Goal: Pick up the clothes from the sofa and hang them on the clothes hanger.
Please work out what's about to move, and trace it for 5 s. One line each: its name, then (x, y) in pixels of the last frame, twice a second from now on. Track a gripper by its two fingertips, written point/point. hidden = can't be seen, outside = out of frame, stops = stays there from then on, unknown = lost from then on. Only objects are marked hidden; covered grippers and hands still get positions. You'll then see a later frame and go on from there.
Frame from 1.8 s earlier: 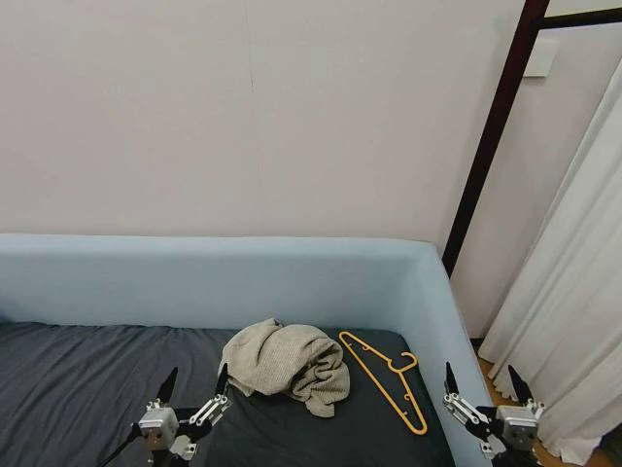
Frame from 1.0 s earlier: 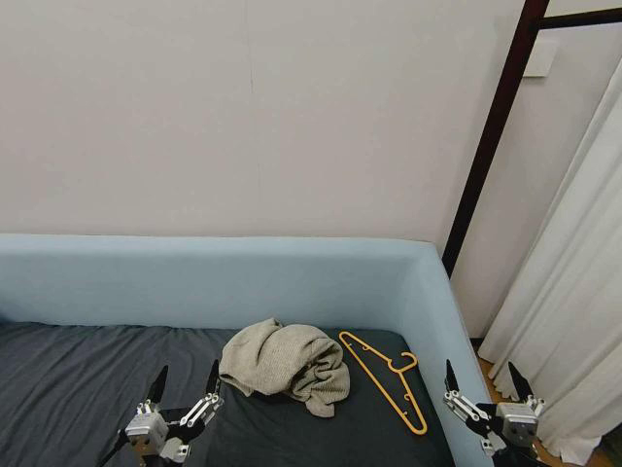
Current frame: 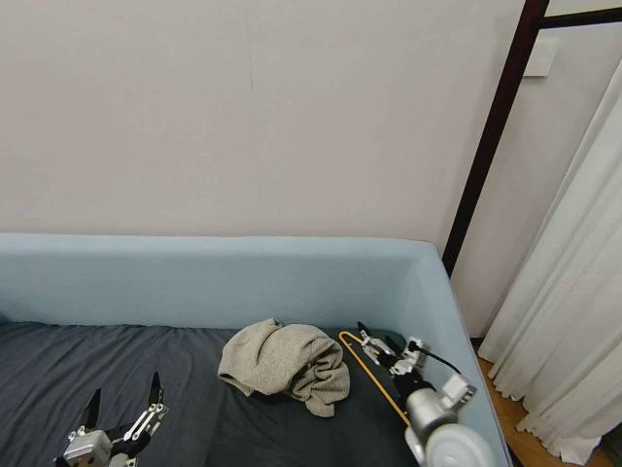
beige knit jacket: (286, 363) (286, 363) (286, 363) (286, 363) (286, 363) (294, 351) (314, 325) (305, 305) (301, 356) (301, 370) (302, 371)
robot's left gripper: (99, 393)/(152, 376) (88, 395)/(144, 378) (71, 403)/(131, 384) (69, 403)/(130, 384) (68, 405)/(129, 385) (67, 403)/(129, 384) (70, 398)/(130, 379) (68, 395)/(127, 375) (74, 397)/(131, 378) (85, 406)/(141, 389) (94, 403)/(149, 388)
robot's right gripper: (382, 338)/(358, 325) (346, 356)/(326, 336) (316, 355)/(297, 337) (318, 362)/(299, 346) (310, 357)/(301, 350) (310, 324)/(310, 323) (331, 240)/(330, 240) (320, 185)/(319, 185) (335, 312)/(334, 312) (330, 313)/(327, 312) (362, 330)/(341, 324)

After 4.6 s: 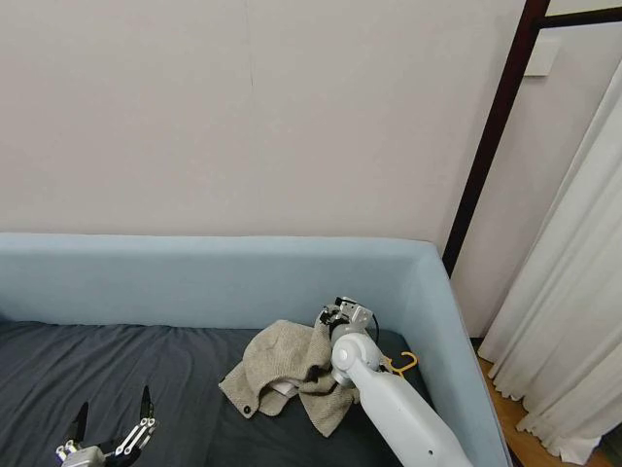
robot's left gripper: (87, 406)/(143, 390) (97, 402)/(152, 388) (139, 380)/(183, 393) (180, 387)/(203, 419) (226, 394)/(247, 421) (226, 402)/(246, 429) (234, 401)/(251, 427) (237, 388)/(255, 413) (236, 388)/(249, 404) (236, 387)/(239, 390) (227, 384)/(227, 384)
robot's right gripper: (332, 310)/(326, 308) (366, 328)/(342, 321) (390, 292)/(364, 277) (385, 308)/(360, 290) (381, 307)/(356, 290) (384, 308)/(359, 292) (382, 311)/(357, 294) (384, 313)/(358, 295) (383, 313)/(358, 296) stops

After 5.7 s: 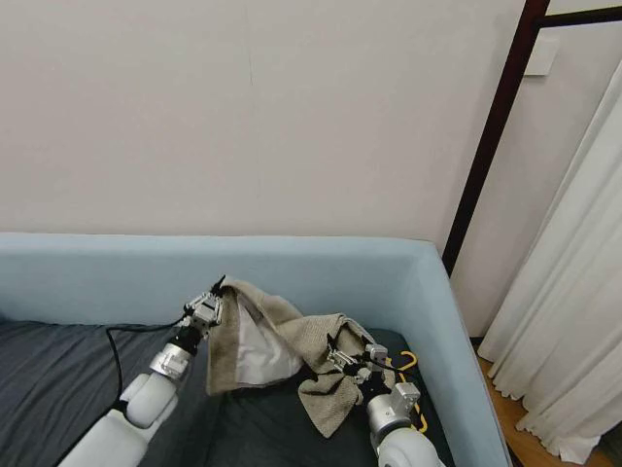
beige knit jacket: (290, 353) (276, 334) (265, 332) (259, 330) (248, 335) (237, 340) (231, 347) (234, 359) (237, 371) stops
robot's left gripper: (225, 279)/(225, 279) (212, 212)/(213, 212) (199, 200)/(200, 201) (190, 200)/(190, 200) (183, 200)/(183, 200) (174, 201)/(175, 201) (164, 208)/(164, 209) (188, 254)/(188, 254) (174, 259)/(174, 259) (159, 259)/(159, 259) (156, 260)/(156, 260)
robot's right gripper: (362, 337)/(331, 335) (346, 345)/(314, 349) (308, 360)/(275, 379) (293, 354)/(265, 373) (290, 352)/(278, 359) (274, 354)/(274, 354) (281, 316)/(281, 316) (305, 360)/(302, 361) (322, 336)/(301, 345) (287, 366)/(259, 393) (270, 343)/(241, 368)

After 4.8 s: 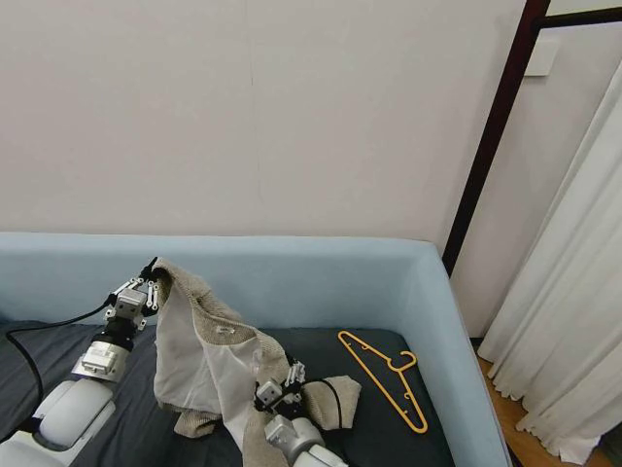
beige knit jacket: (236, 372) (236, 372) (235, 371) (233, 370) (233, 370) (232, 369) (235, 370) (240, 374) (245, 378) stops
robot's left gripper: (156, 261)/(157, 261) (156, 258)/(157, 258) (155, 257)/(155, 258) (153, 254)/(153, 254) (154, 257)/(155, 257) (151, 257)/(151, 257) (153, 259)/(153, 260) (165, 271)/(165, 272) (169, 276)/(170, 276) (171, 283)/(171, 283) (167, 287)/(168, 287)
robot's right gripper: (287, 357)/(261, 383) (263, 340)/(235, 367) (278, 364)/(249, 389) (281, 402)/(253, 425) (277, 414)/(263, 426) (273, 413)/(273, 413) (268, 369)/(268, 369) (305, 398)/(305, 398) (320, 372)/(313, 378) (348, 357)/(327, 372) (309, 352)/(284, 375)

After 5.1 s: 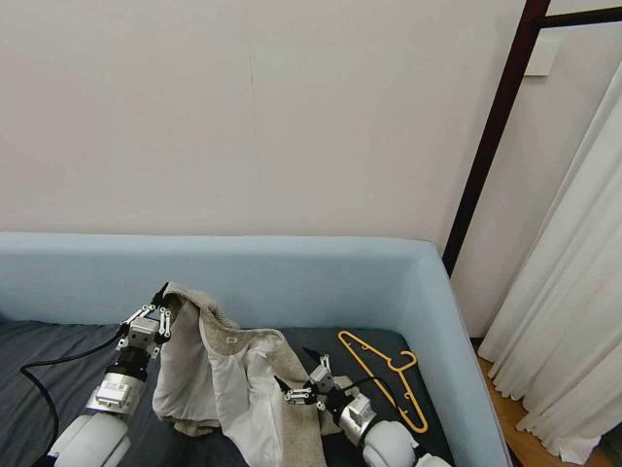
beige knit jacket: (245, 381) (245, 381) (245, 380) (246, 380) (245, 379) (246, 366) (249, 345) (253, 340) (267, 397) (264, 395) (260, 391)
robot's left gripper: (167, 286)/(168, 286) (166, 285)/(166, 285) (167, 281)/(167, 281) (167, 279)/(167, 279) (166, 276)/(166, 277) (161, 259)/(162, 259) (150, 214)/(150, 214) (172, 275)/(173, 275) (183, 344)/(183, 344) (179, 337)/(179, 337) (175, 322)/(175, 322)
robot's right gripper: (303, 348)/(277, 373) (276, 335)/(256, 366) (266, 338)/(256, 372) (274, 353)/(273, 366) (285, 351)/(285, 352) (266, 329)/(266, 329) (294, 241)/(294, 242) (298, 309)/(298, 309) (312, 363)/(312, 365) (348, 335)/(338, 345) (409, 358)/(379, 368)

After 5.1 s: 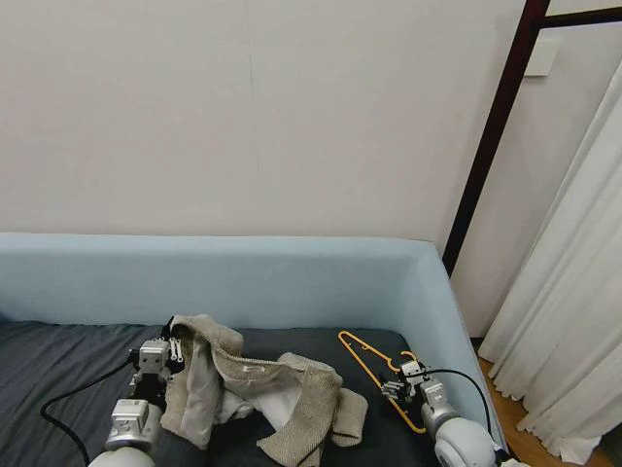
yellow plastic hanger: (386, 379) (386, 379) (386, 379) (386, 379) (385, 379) (386, 333) (352, 332) (309, 345) (298, 337) (288, 329) (279, 323)
robot's left gripper: (173, 320)/(174, 320) (172, 320)/(173, 320) (173, 319)/(173, 319) (171, 316)/(172, 316) (170, 313)/(170, 313) (172, 312)/(173, 312) (174, 308)/(174, 308) (172, 302)/(172, 302) (176, 298)/(176, 298) (190, 305)/(191, 305) (208, 313)/(208, 313)
robot's right gripper: (411, 362)/(382, 373) (407, 360)/(381, 371) (420, 371)/(394, 383) (417, 380)/(399, 386) (407, 385)/(404, 386) (411, 341)/(410, 341) (384, 309)/(383, 311) (344, 333)/(343, 335) (328, 337)/(327, 339) (318, 324)/(317, 326) (308, 317)/(307, 319)

